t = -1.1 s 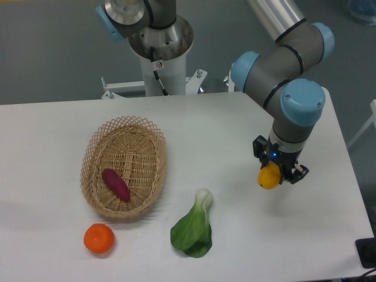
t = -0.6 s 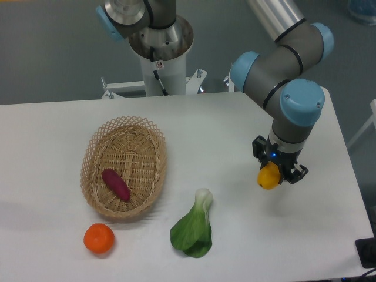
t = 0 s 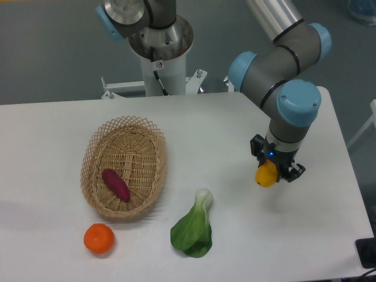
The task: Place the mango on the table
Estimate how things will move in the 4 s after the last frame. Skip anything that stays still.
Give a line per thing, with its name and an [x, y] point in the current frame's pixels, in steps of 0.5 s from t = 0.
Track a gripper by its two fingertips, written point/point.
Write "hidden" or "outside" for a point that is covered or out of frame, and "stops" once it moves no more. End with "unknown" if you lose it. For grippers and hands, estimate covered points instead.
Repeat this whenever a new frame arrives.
yellow mango: [273, 169] [252, 155] [227, 143] [207, 136] [203, 137] stops
gripper: [279, 179]/[265, 168] [255, 165]/[243, 155] [224, 149]/[215, 138] [206, 142]/[196, 128] [213, 145]/[195, 124] [242, 157]/[220, 137] [265, 173]/[239, 153] [284, 181]/[256, 160] [291, 188]/[263, 167]

